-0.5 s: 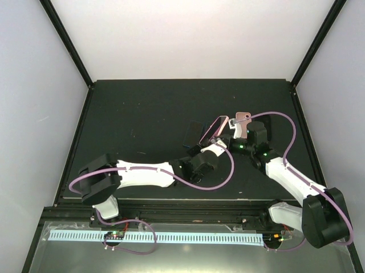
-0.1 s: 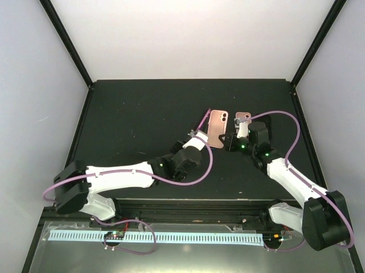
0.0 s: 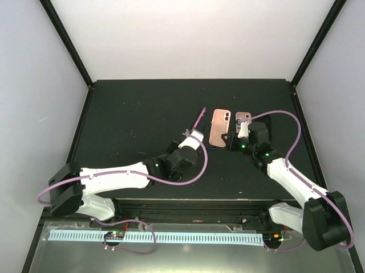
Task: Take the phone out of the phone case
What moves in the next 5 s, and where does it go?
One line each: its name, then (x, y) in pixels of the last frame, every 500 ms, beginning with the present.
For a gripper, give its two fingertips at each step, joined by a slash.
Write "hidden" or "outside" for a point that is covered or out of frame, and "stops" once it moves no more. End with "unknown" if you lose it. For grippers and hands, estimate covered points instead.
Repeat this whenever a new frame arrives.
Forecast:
dark phone with magenta edge: (198, 121) (193, 125) (188, 129) (183, 134) (179, 136) (176, 136) stops
pink phone case: (220, 128) (225, 127) (231, 125) (237, 124) (238, 119) (235, 113) (232, 111) (238, 114) (239, 120) (237, 125) (236, 129)
pink phone case: (244, 125) (244, 125) (244, 125) (244, 125) (244, 125) (244, 125) (244, 125) (247, 125) (253, 125) stops
left gripper: (190, 130)/(194, 133) (188, 133)/(189, 134) (186, 137)/(184, 136) (184, 140)/(179, 138) (181, 142)/(174, 138) (176, 147)/(173, 148) (173, 154)/(177, 159) (173, 158)/(177, 160) (171, 157)/(175, 159) (167, 155)/(169, 162) (162, 150)/(162, 162)
right gripper: (221, 135)/(224, 140) (227, 134)/(228, 139) (232, 133)/(233, 138) (237, 132)/(238, 137) (239, 127)/(239, 133) (237, 117)/(237, 123) (234, 109)/(236, 115) (240, 108)/(241, 115) (243, 123)/(245, 115) (244, 125)/(248, 115) (247, 124)/(252, 116)

